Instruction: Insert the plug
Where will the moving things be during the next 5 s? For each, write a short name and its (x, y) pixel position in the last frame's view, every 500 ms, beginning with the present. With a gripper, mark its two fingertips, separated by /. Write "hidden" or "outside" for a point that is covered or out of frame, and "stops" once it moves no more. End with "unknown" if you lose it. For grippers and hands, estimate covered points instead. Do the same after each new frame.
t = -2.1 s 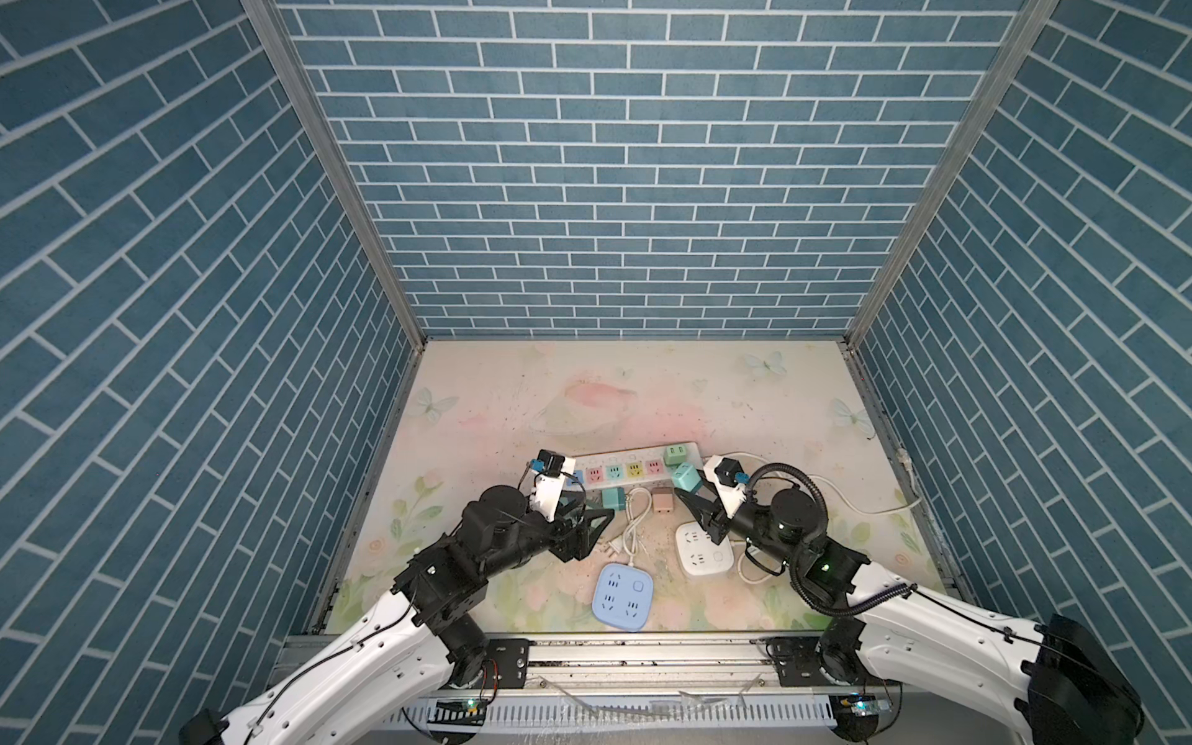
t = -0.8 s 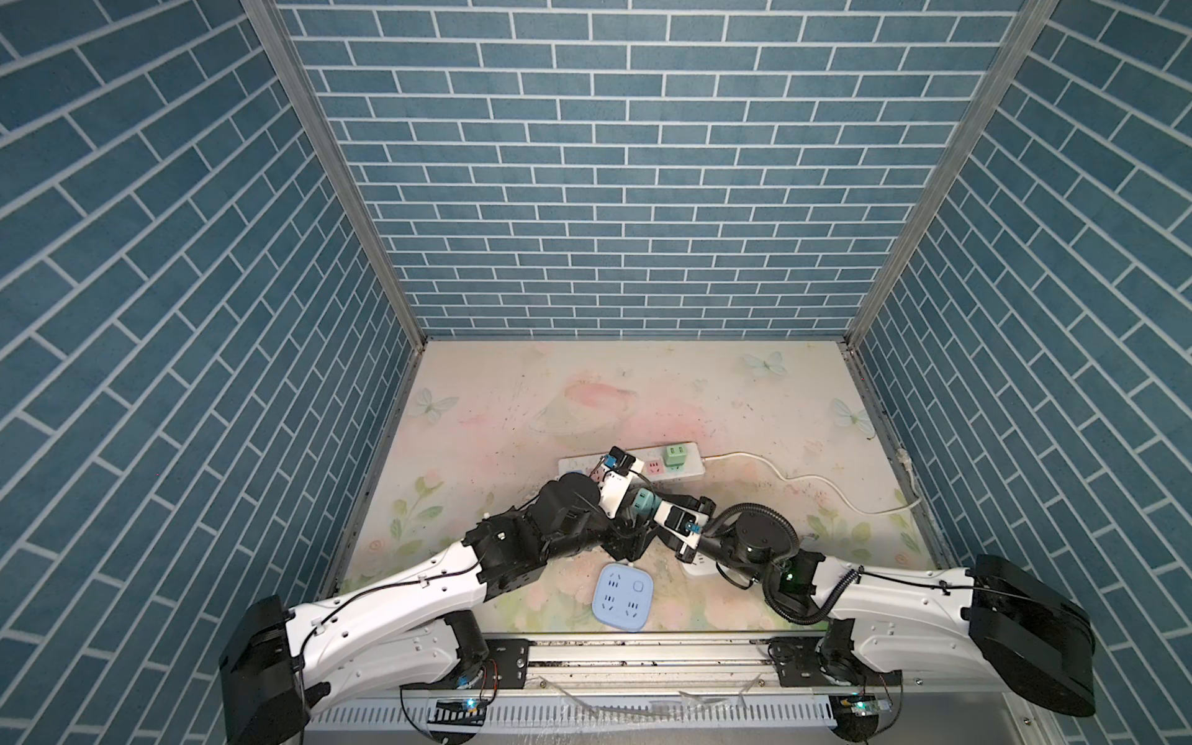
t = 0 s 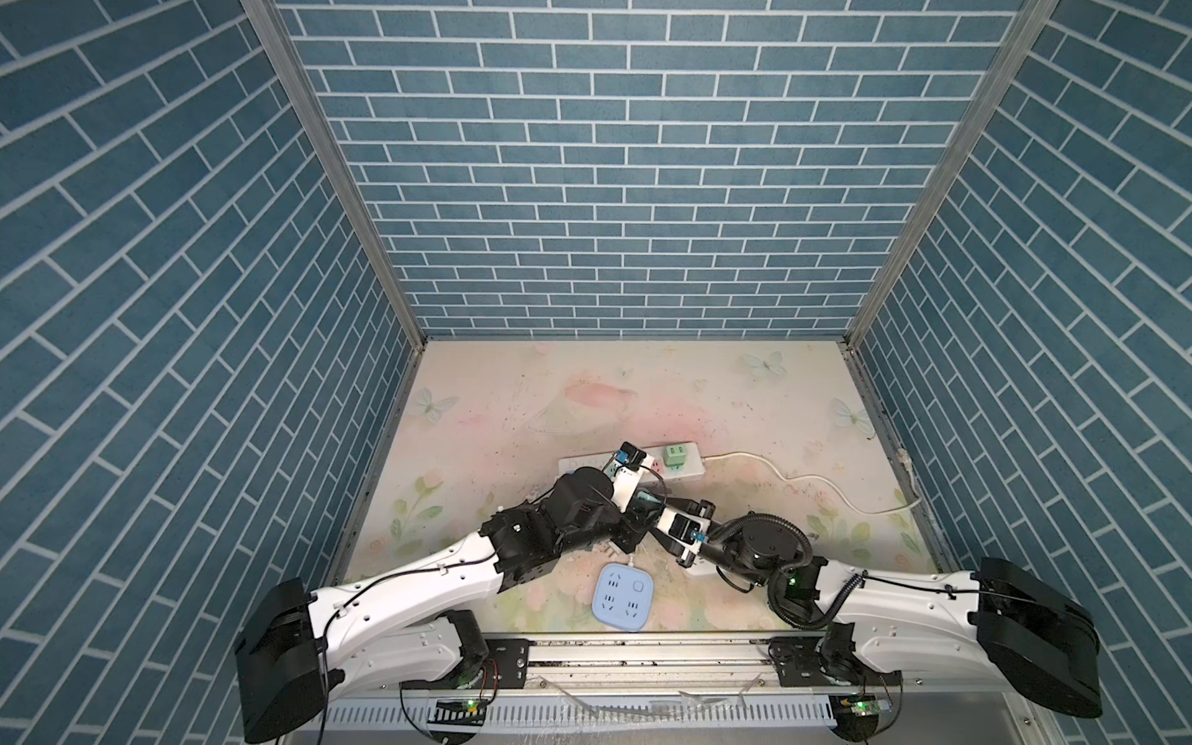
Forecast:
robot's left gripper: (649, 497)/(663, 508) (656, 494)/(668, 503) (633, 476)/(645, 488) (616, 469)/(625, 483) (620, 481)/(626, 496) (632, 469)/(636, 483) (656, 459)/(660, 472) (658, 454)/(661, 466) stops
robot's right gripper: (638, 520)/(648, 497) (643, 518)/(656, 491) (653, 518)/(687, 472) (717, 455)/(767, 442) (758, 452)/(808, 455) stops

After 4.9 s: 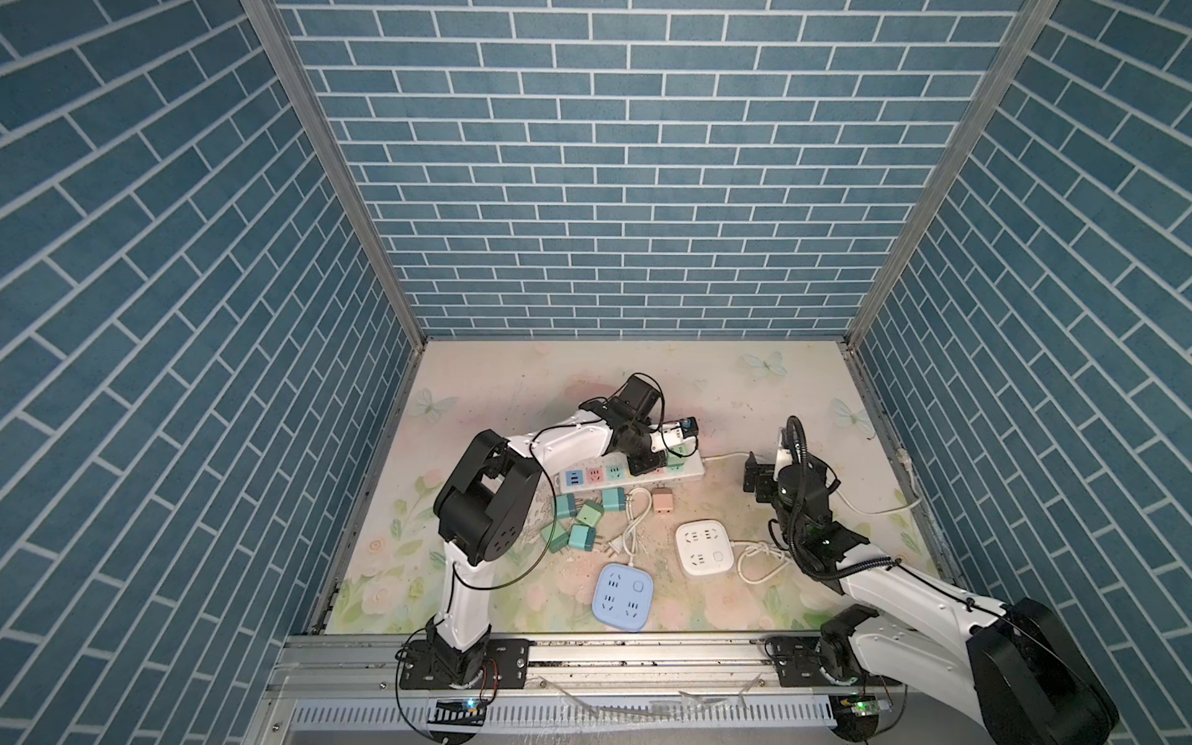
robot's left gripper: (661, 451)/(664, 463) (659, 451)/(662, 463) (661, 455)/(664, 466) (661, 456)/(664, 467) (657, 450)/(666, 477) (644, 422)/(662, 467) (568, 452)/(609, 481) (512, 485)/(561, 490) (499, 499)/(549, 504) stops
robot's right gripper: (752, 454)/(802, 456) (752, 455)/(801, 456) (752, 455)/(801, 456) (752, 455)/(801, 457) (752, 456)/(801, 458) (751, 458)/(800, 459) (751, 457)/(795, 457) (727, 461)/(759, 461) (681, 496)/(703, 488) (665, 491)/(686, 482) (652, 493)/(672, 482)

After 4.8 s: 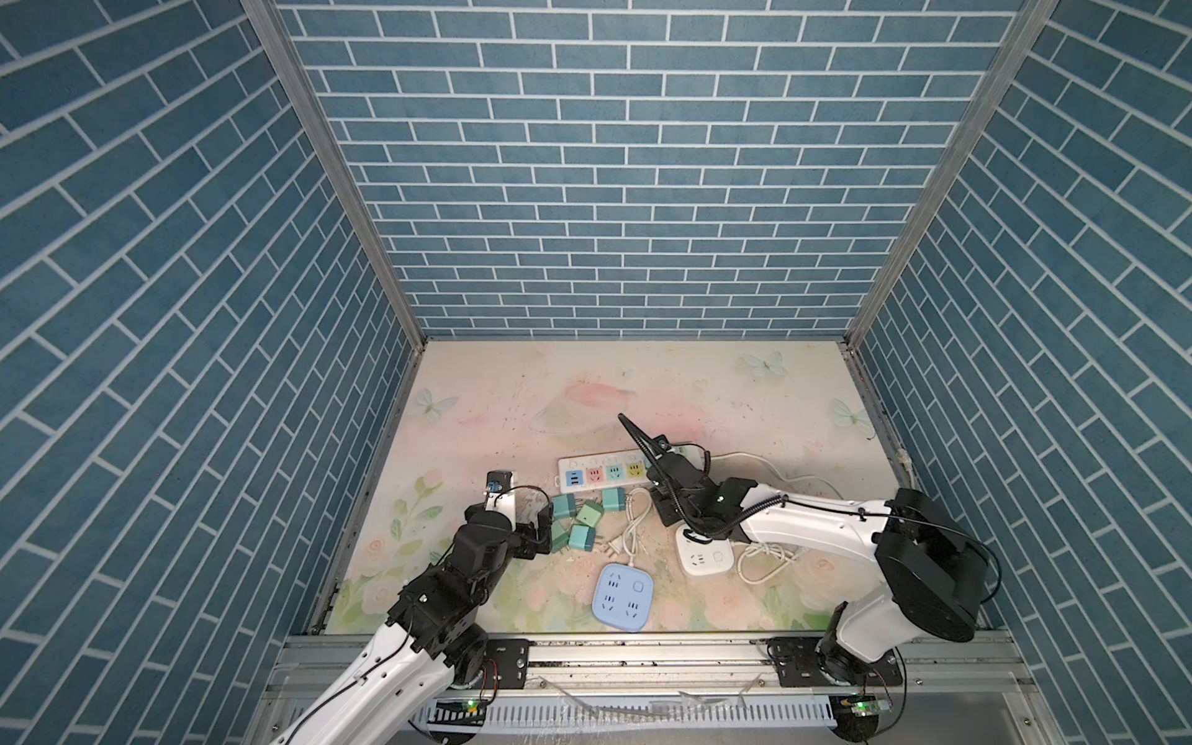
robot's left gripper: (502, 501)/(551, 506) (502, 500)/(552, 506) (502, 500)/(552, 505) (502, 500)/(552, 505) (503, 500)/(552, 506) (503, 500)/(552, 506) (502, 500)/(552, 506) (502, 499)/(551, 505) (502, 499)/(551, 505) (499, 503)/(548, 503) (550, 485)/(601, 481)
robot's right gripper: (656, 492)/(677, 482) (651, 496)/(672, 484) (648, 498)/(667, 486) (653, 493)/(673, 481) (689, 500)/(710, 490) (704, 491)/(729, 483) (692, 495)/(716, 487) (699, 510)/(727, 499) (718, 503)/(748, 498) (719, 491)/(750, 487) (710, 478)/(742, 476)

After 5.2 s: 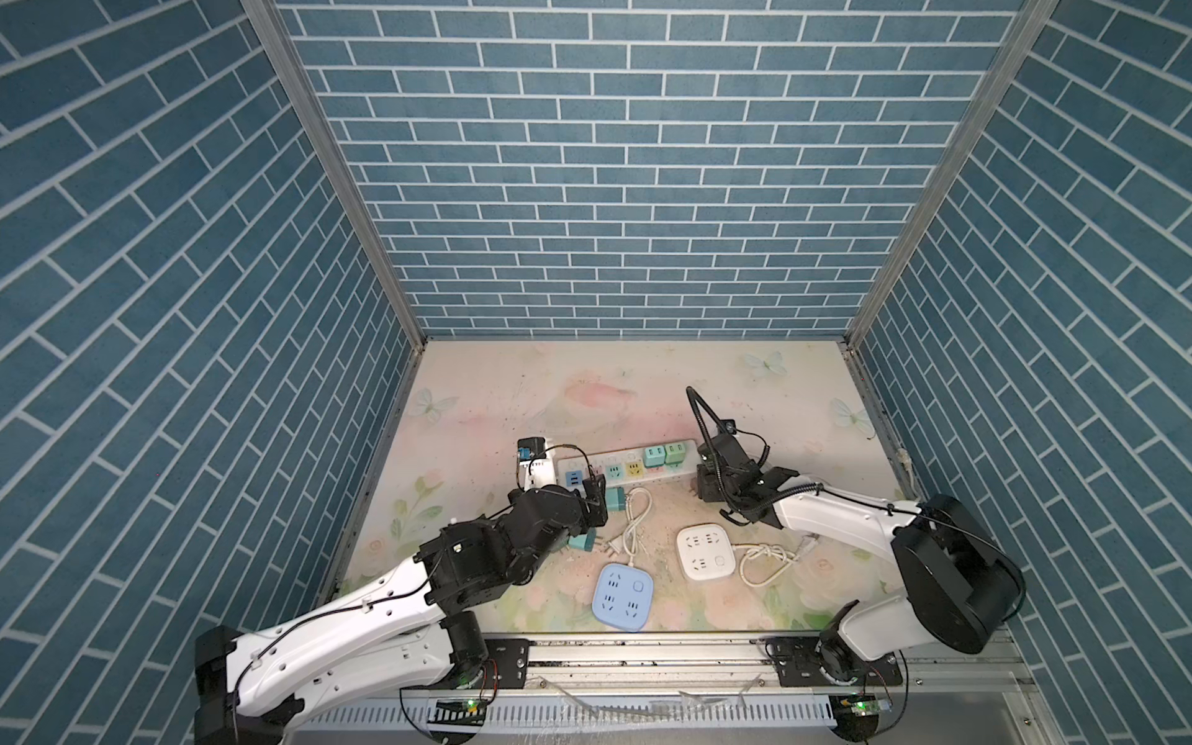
pink plug adapter: hidden hidden hidden hidden hidden hidden hidden (693, 451) (683, 462) (672, 475) (660, 488)
robot's left gripper: (552, 484)/(603, 478) (535, 477)/(586, 466) (543, 479)/(593, 467) (544, 475)/(597, 468) (540, 476)/(594, 472) (540, 476)/(593, 471) (533, 473)/(587, 463) (544, 465)/(599, 473) (580, 469)/(626, 494) (616, 483)/(651, 513) (634, 486)/(668, 518)
robot's right gripper: (704, 474)/(735, 473) (693, 474)/(724, 473) (687, 482)/(718, 480) (698, 492)/(730, 489) (688, 489)/(715, 487) (691, 487)/(710, 486) (696, 485)/(715, 483) (684, 460)/(704, 453) (678, 462)/(696, 448) (661, 484)/(674, 465) (652, 496)/(663, 475)

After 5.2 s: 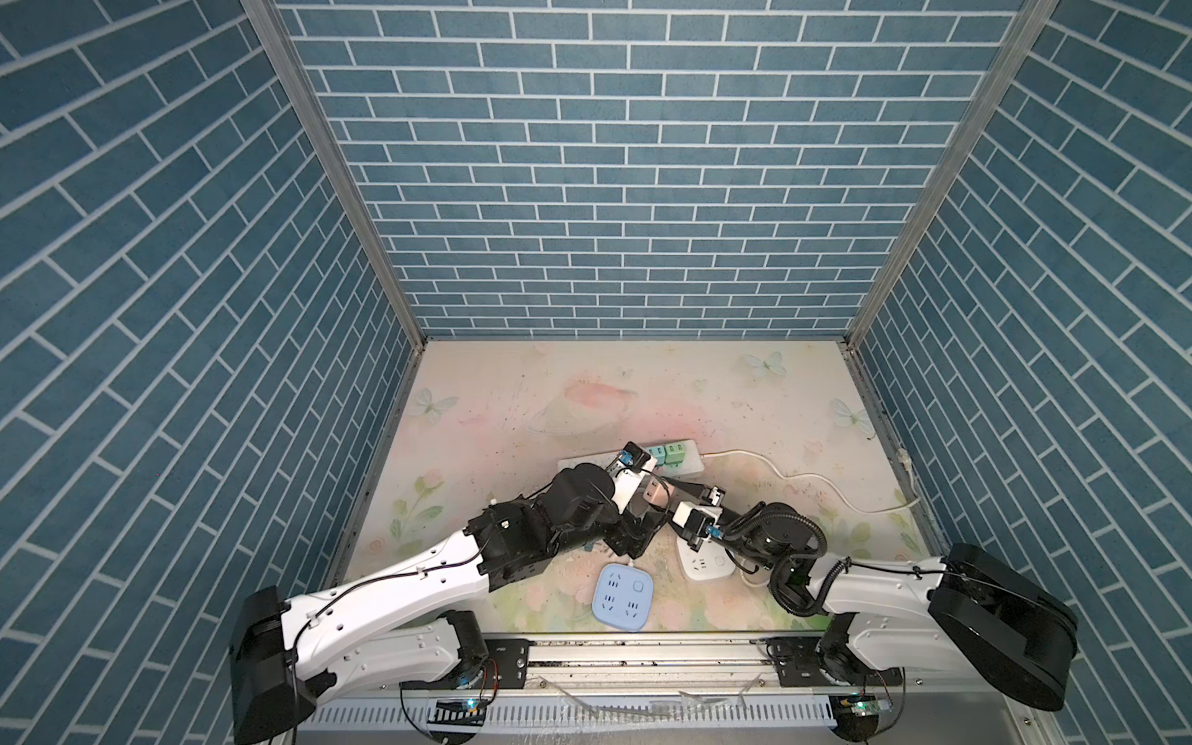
robot's left gripper: (633, 486)/(667, 517) (641, 488)/(668, 511) (652, 491)/(669, 506) (656, 491)/(673, 505) (666, 490)/(678, 500) (647, 459)/(659, 472) (600, 397)/(609, 411) (605, 421)/(609, 435) (622, 441)/(626, 453) (634, 448)/(638, 460) (636, 447)/(640, 458)
robot's right gripper: (651, 502)/(661, 480) (648, 513)/(657, 489) (646, 513)/(656, 489) (645, 513)/(655, 489) (651, 511)/(663, 486) (678, 499)/(716, 458) (721, 465)/(769, 449) (745, 465)/(793, 459) stops

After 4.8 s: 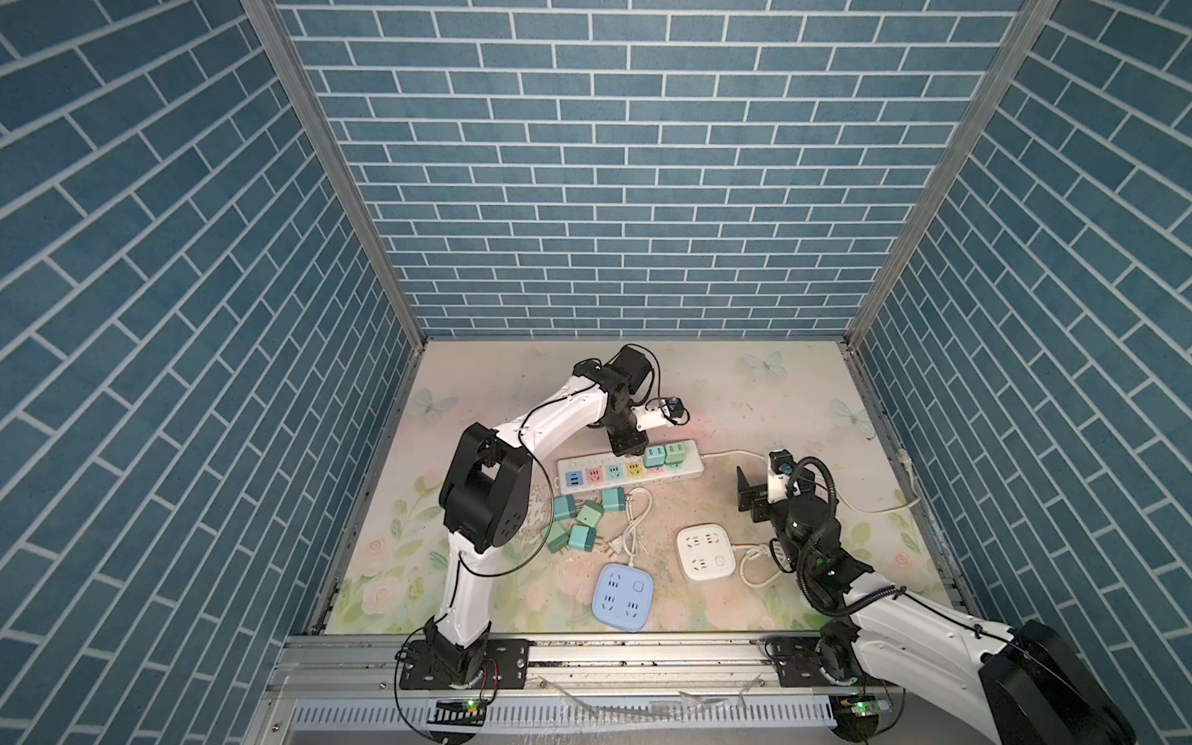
robot's left gripper: (637, 441)/(641, 452) (638, 451)/(641, 462) (637, 454)/(640, 465) (638, 456)/(641, 467) (638, 457)/(641, 468) (636, 447)/(646, 483) (627, 395)/(648, 439) (559, 403)/(609, 404) (482, 454)/(535, 439) (446, 500)/(503, 489) (445, 503)/(501, 490)
robot's right gripper: (740, 468)/(785, 460) (739, 469)/(784, 461) (739, 470)/(784, 461) (738, 470)/(783, 461) (738, 470)/(783, 461) (738, 470)/(783, 461) (737, 471)/(785, 462) (745, 464)/(794, 460) (745, 432)/(791, 443) (729, 437)/(774, 442) (650, 466)/(673, 458)

